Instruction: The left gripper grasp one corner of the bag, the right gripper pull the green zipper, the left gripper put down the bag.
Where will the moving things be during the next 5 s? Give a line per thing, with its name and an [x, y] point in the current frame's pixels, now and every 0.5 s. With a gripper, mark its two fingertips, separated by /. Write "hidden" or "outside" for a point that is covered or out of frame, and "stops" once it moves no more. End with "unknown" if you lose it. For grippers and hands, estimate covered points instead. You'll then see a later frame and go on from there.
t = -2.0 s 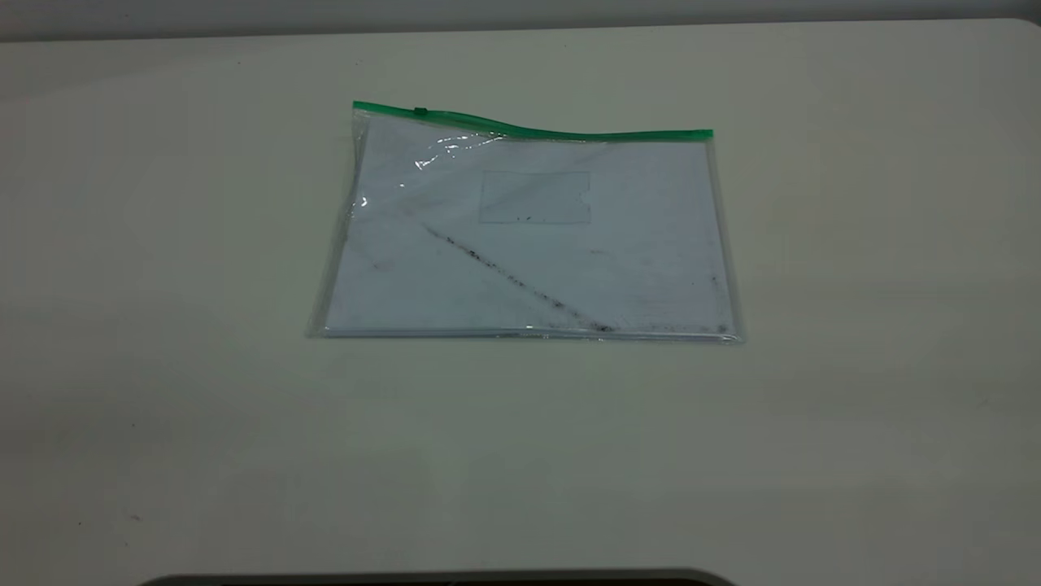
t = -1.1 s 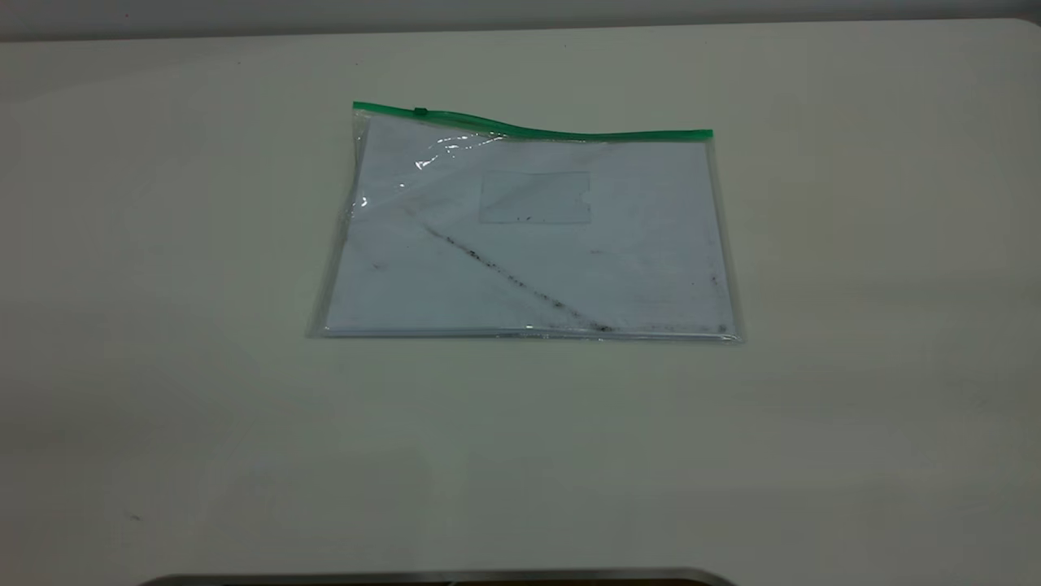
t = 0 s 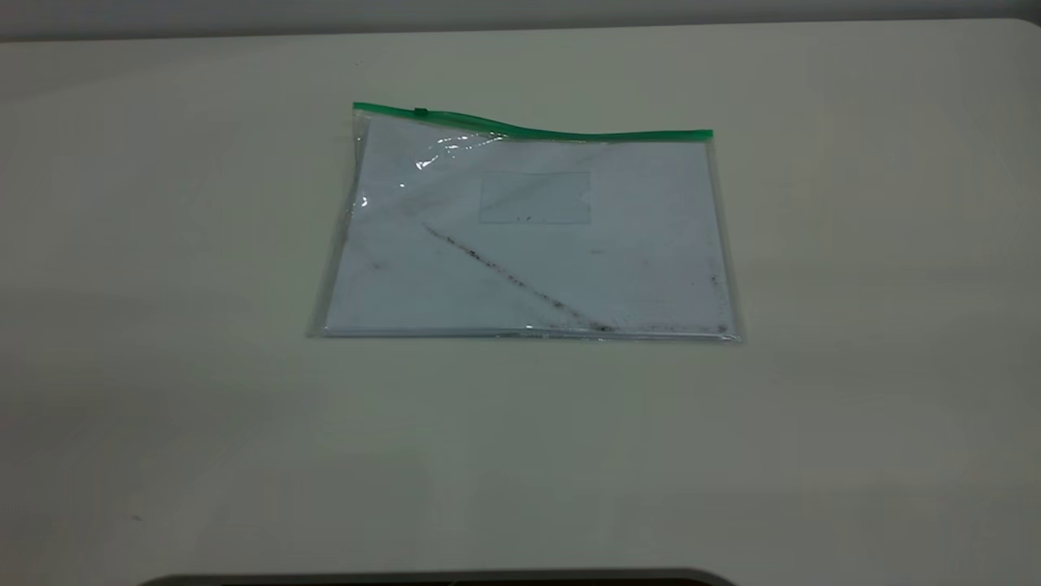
robot's left gripper: outside outside outside [113, 76]/[169, 58] [271, 127]/[305, 107] [372, 155]/[407, 144] [328, 124]/[365, 114] [367, 161]/[403, 150] [400, 160]/[425, 156] [407, 129]/[409, 131] [433, 85]/[432, 90]
robot's right gripper: outside outside [702, 32]/[751, 14] [493, 17]/[539, 23] [469, 11]/[513, 19] [459, 15]/[503, 23] [455, 18]/[498, 28] [455, 18]/[497, 28] [455, 18]/[498, 27] [482, 3]/outside outside

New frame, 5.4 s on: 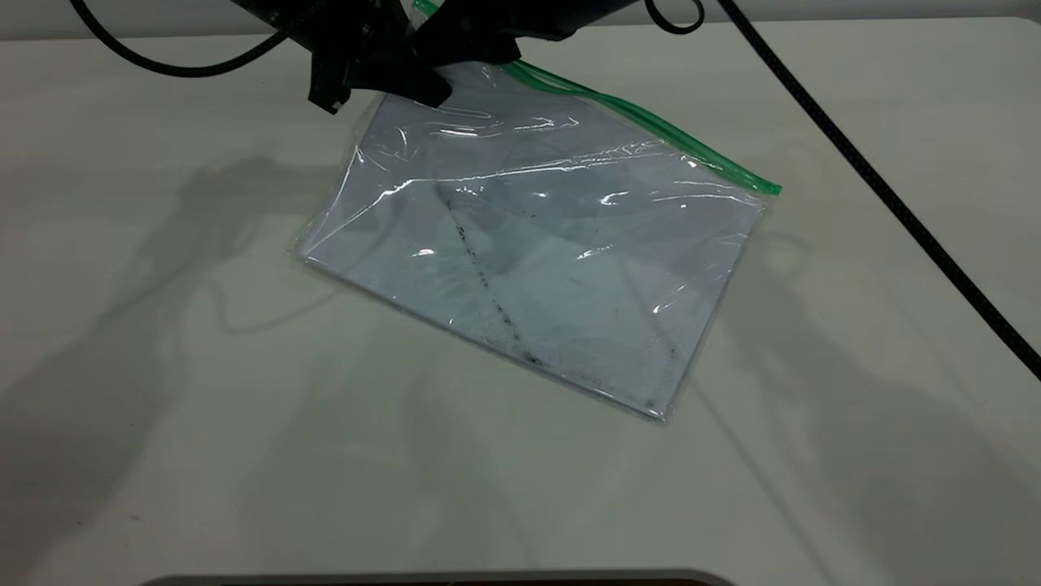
clear document bag with green zipper: [540, 223] [538, 223] [535, 223] [533, 223] [531, 223] [532, 223] [534, 221] [505, 204] [464, 181] [423, 158] [401, 129]
robot's left gripper: [449, 90]/[448, 95] [446, 93]/[445, 99] [446, 94]/[445, 100] [444, 94]/[443, 99] [443, 94]/[443, 100] [444, 93]/[443, 100] [451, 83]/[451, 90] [455, 68]/[455, 73] [427, 14]/[427, 18] outside outside
robot's right gripper: [417, 46]/[455, 28] [428, 43]/[463, 26] [456, 60]/[492, 40] [461, 55]/[494, 40] [466, 50]/[484, 42] [466, 49]/[483, 41] [475, 46]/[477, 45] [486, 37]/[489, 35] [487, 18]/[490, 17] [486, 21]/[489, 20] [517, 84]/[520, 82]

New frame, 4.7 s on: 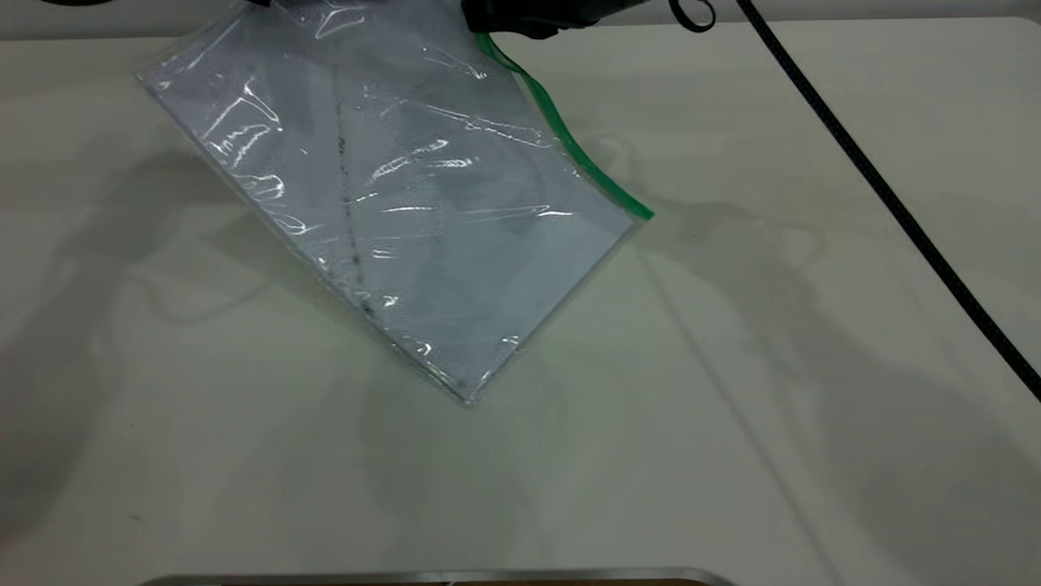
clear document bag with green zipper: [408, 150] [398, 118] [387, 86] [376, 53] [338, 91] [383, 193] [409, 238] [433, 280] stops
robot's left gripper: outside outside outside outside outside [362, 25]/[363, 26] [395, 64]/[407, 56] outside outside outside outside
robot's right gripper: [483, 33]/[485, 32] [543, 107]/[545, 106] [570, 115]/[573, 113] [593, 115]/[597, 113] [591, 42]/[628, 26] [525, 16]/[565, 12] outside outside outside outside outside

